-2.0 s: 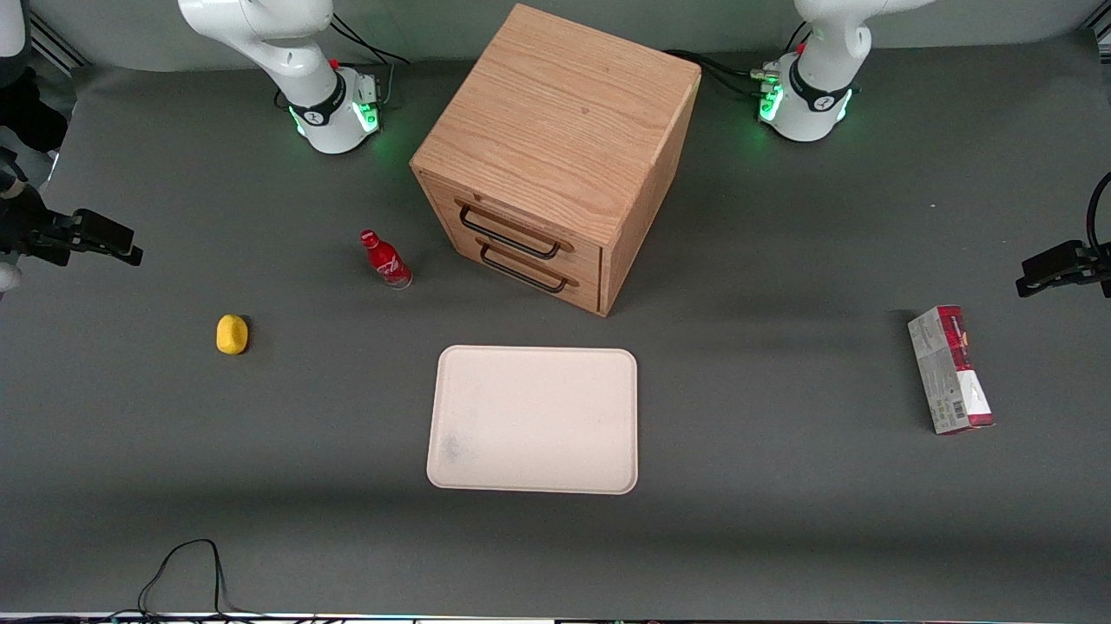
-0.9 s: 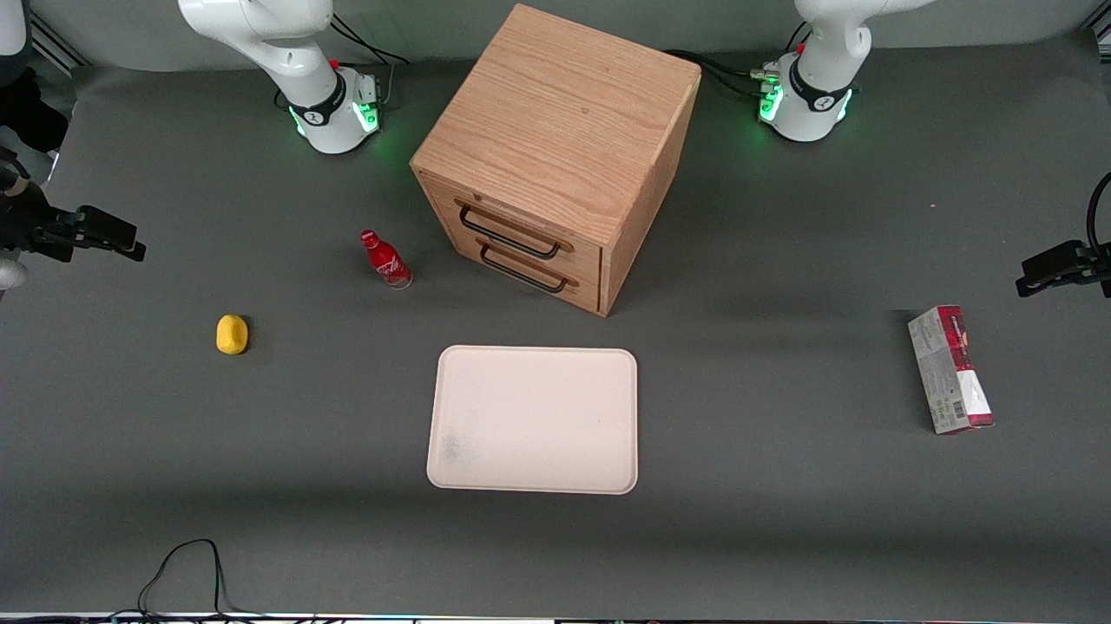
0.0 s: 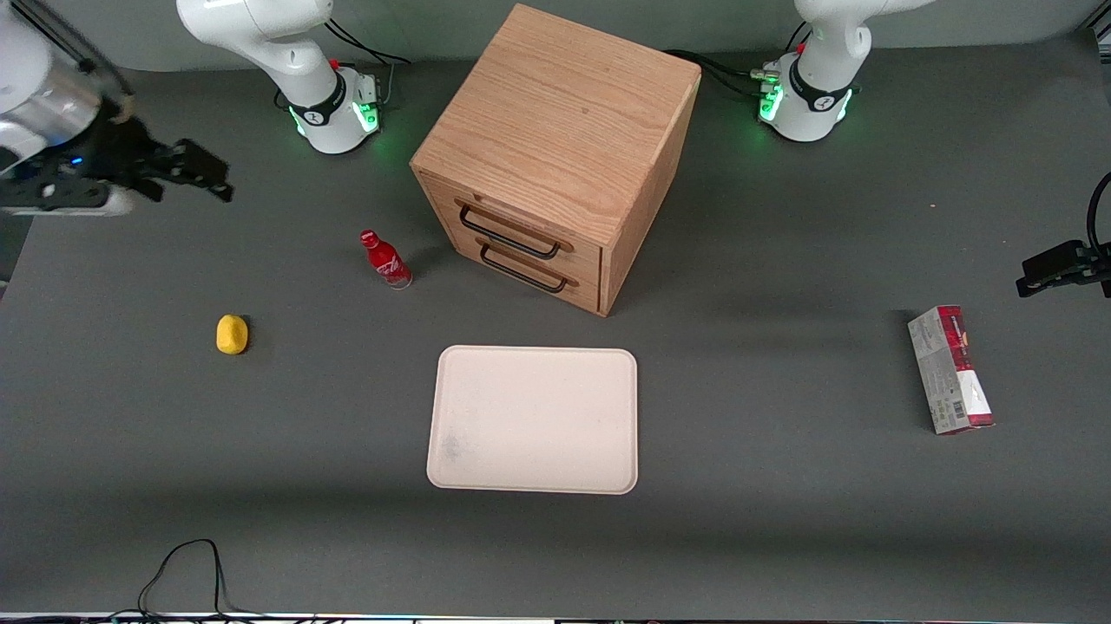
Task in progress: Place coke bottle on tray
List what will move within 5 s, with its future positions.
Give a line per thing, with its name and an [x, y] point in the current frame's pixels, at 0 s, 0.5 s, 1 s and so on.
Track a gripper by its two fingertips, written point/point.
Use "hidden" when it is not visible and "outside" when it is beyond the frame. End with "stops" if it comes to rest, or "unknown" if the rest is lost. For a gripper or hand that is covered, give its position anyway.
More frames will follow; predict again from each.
gripper: [164, 197]/[228, 197] [249, 173]/[309, 172] [297, 161]/[355, 156] [298, 174]/[356, 170] [315, 203]/[368, 200] [332, 223]/[381, 221] [342, 236]/[390, 235] [349, 246]/[396, 244] [355, 246]/[393, 245] [367, 247]/[383, 247] [353, 235]/[370, 234]

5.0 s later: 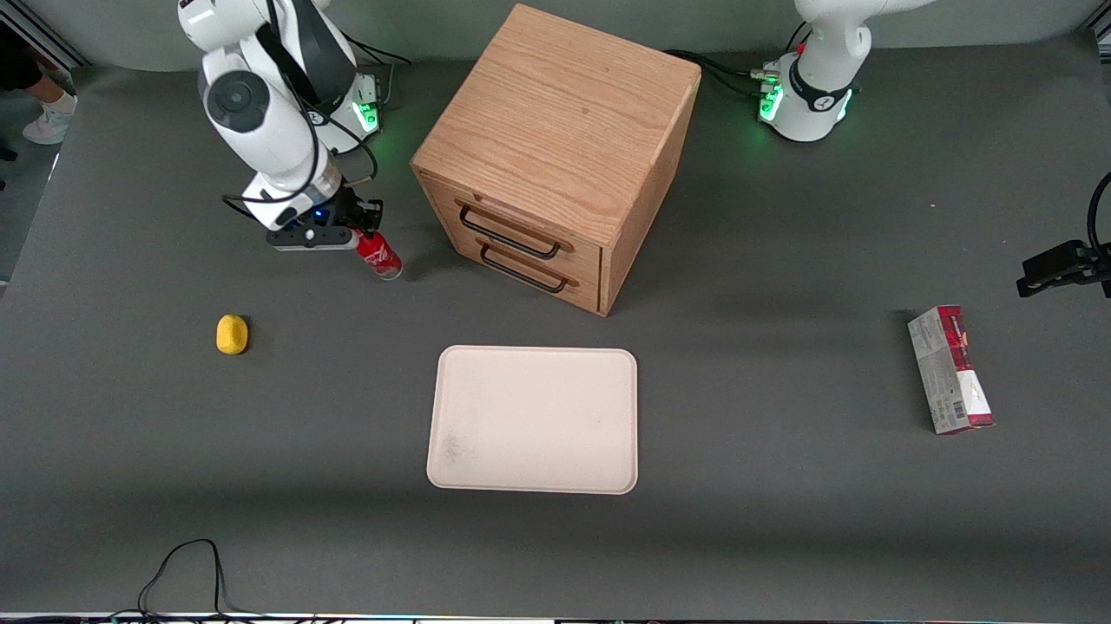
red coke bottle: [375, 251] [333, 211] [309, 196] [345, 271] [378, 328] [411, 384] [429, 412] [434, 421] [440, 429] stops
gripper: [353, 234]/[370, 234] [306, 190]/[326, 190] [275, 168]/[296, 167] [314, 250]/[338, 250] [385, 324]/[409, 323] [395, 368]/[417, 367] [411, 410]/[431, 410] [422, 427]/[440, 427] [423, 427]/[441, 428] [425, 429]/[444, 429] [403, 426]/[457, 426]

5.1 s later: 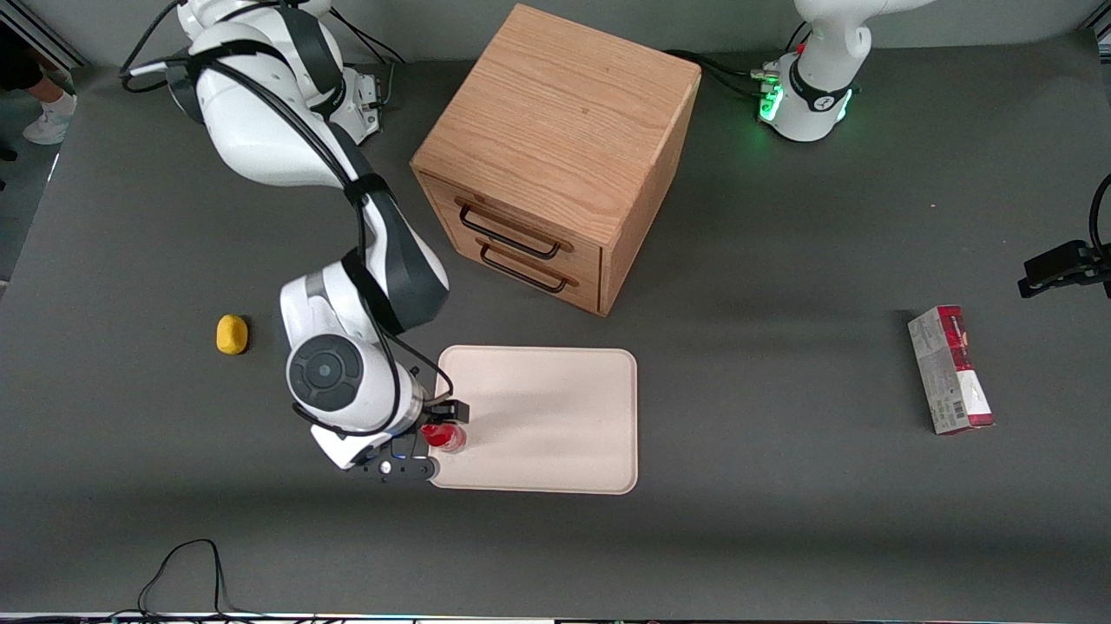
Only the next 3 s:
gripper: [399, 420]/[454, 421] [343, 343]/[409, 343] [247, 277]/[318, 276] [158, 253]/[226, 251] [114, 254]/[179, 253] [104, 245]/[169, 243] [90, 245]/[155, 243]

